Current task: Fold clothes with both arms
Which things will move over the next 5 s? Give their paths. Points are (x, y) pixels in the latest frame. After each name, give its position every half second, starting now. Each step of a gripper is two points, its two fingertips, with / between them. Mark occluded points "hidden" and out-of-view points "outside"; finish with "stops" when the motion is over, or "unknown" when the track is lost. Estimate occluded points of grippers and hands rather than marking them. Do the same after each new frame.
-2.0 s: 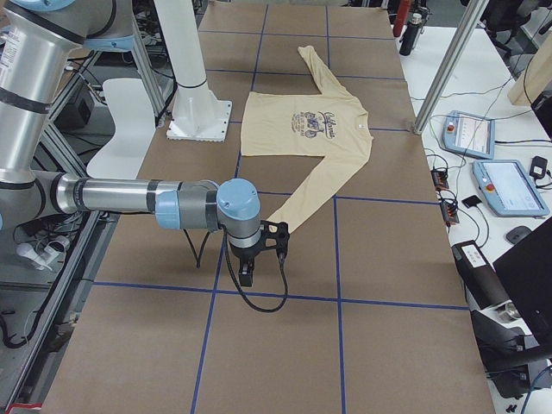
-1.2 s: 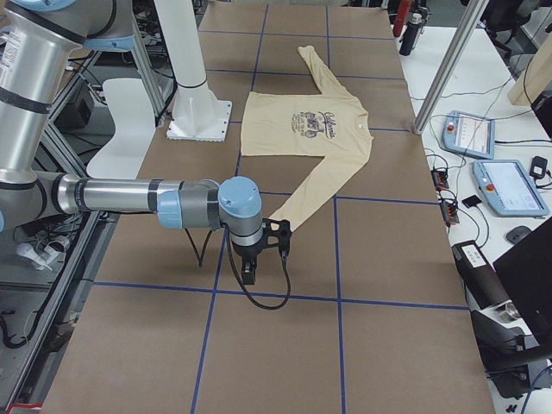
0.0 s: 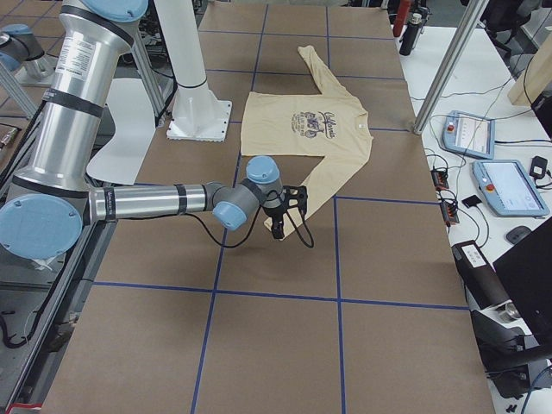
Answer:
cream long-sleeved printed shirt: (312, 132) (312, 132) (312, 132) (312, 132) (312, 132) (312, 132) (311, 129) (311, 127) (310, 125) (309, 123) (307, 121)
robot's right gripper: (282, 213)/(282, 236) (286, 217)/(284, 239) (284, 224)/(283, 240) (283, 226)/(282, 241) (284, 230)/(283, 243) (283, 232)/(283, 233) (291, 205)/(291, 205) (318, 146)/(317, 147) (333, 87)/(332, 87) (342, 61)/(341, 61) (343, 47)/(338, 54)

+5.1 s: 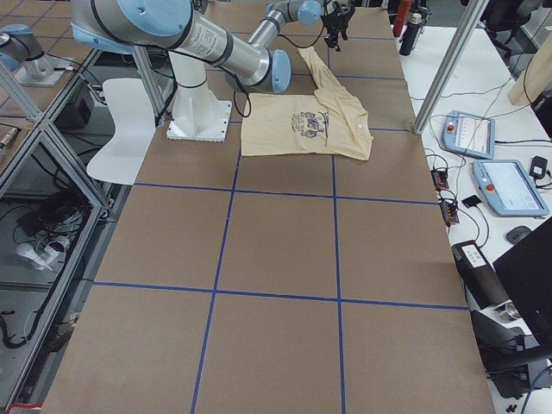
robot's left gripper: outside outside outside (313, 12)/(303, 18) (308, 32)/(299, 38) (304, 42)/(295, 48) (303, 47)/(298, 50) (303, 47)/(300, 49) (303, 48)/(303, 48) (315, 49)/(315, 49) (318, 69)/(318, 69)
robot's right gripper: (345, 41)/(339, 51) (347, 47)/(338, 61) (335, 81)/(329, 95) (328, 111)/(325, 128) (317, 135)/(317, 154) stops

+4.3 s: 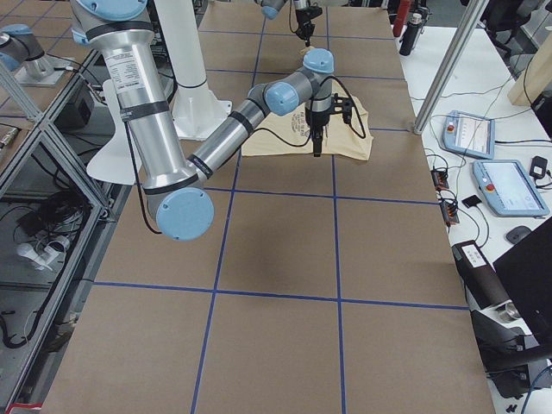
robot's left gripper: (308, 47)/(308, 47) (320, 60)/(320, 60) (318, 90)/(318, 91) (316, 122)/(316, 122) (312, 129)/(312, 134) (308, 122)/(307, 132) (289, 97)/(284, 106) (272, 84)/(266, 91) (259, 87)/(256, 94) (254, 88)/(252, 96) (249, 92)/(247, 98)
robot's right gripper: (316, 137)/(317, 156) (316, 137)/(317, 156) (317, 136)/(317, 155) (317, 135)/(317, 154) (316, 135)/(317, 153) (312, 125)/(310, 143) (295, 116)/(291, 133) (272, 118)/(265, 134) (259, 125)/(252, 141) stops

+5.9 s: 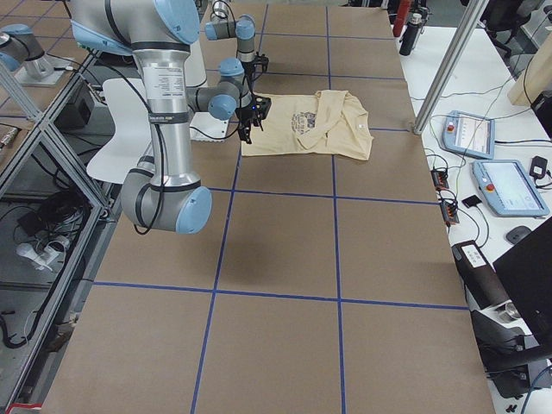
robot's right gripper: (256, 127)/(250, 143) (256, 127)/(250, 143) (256, 127)/(250, 143) (256, 127)/(250, 143) (256, 127)/(249, 143) (256, 127)/(249, 143) (256, 127)/(249, 143) (255, 128)/(248, 144) (251, 129)/(245, 145) (248, 138)/(243, 150) (247, 149)/(244, 157)

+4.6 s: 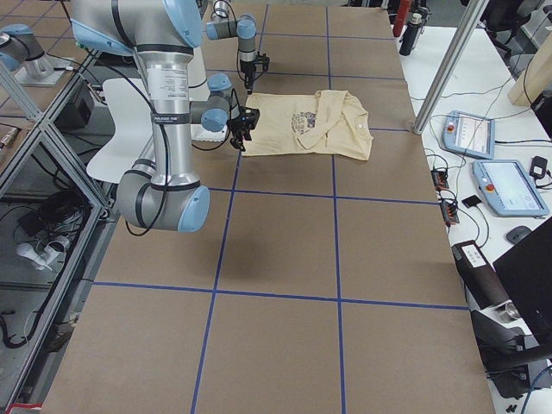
cream long-sleeved printed shirt: (306, 126) (306, 126) (306, 126) (306, 126) (306, 125) (304, 125) (289, 121) (280, 118) (287, 120) (292, 121) (294, 123)
robot's left gripper: (250, 94)/(250, 94) (250, 95)/(250, 95) (250, 95)/(250, 95) (250, 95)/(250, 95) (249, 94)/(249, 94) (249, 93)/(249, 93) (233, 72)/(233, 72) (230, 57)/(230, 57) (272, 71)/(272, 71) (293, 64)/(293, 64) (308, 77)/(308, 77)
robot's right gripper: (248, 140)/(244, 151) (247, 150)/(244, 158) (245, 151)/(243, 158) (244, 152)/(242, 157) (243, 152)/(242, 154) (243, 146)/(243, 146) (226, 114)/(226, 114) (231, 102)/(231, 102) (277, 112)/(277, 112) (308, 114)/(308, 114) (323, 128)/(323, 128)

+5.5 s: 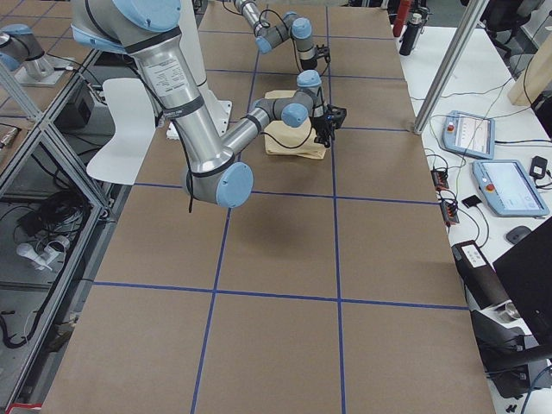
cream long-sleeved printed shirt: (297, 124) (297, 125) (297, 125) (297, 125) (297, 125) (297, 125) (297, 125) (297, 125) (303, 121) (313, 115) (322, 109)
robot's left gripper: (314, 88)/(314, 88) (310, 81)/(309, 88) (285, 83)/(281, 91) (270, 91)/(267, 97) (269, 93)/(267, 98) (268, 94)/(266, 98) (265, 96)/(264, 99) (265, 97)/(265, 97) (278, 91)/(278, 91) (318, 83)/(318, 83) (355, 85)/(355, 85)
robot's right gripper: (328, 147)/(327, 147) (329, 140)/(325, 149) (328, 132)/(322, 148) stops

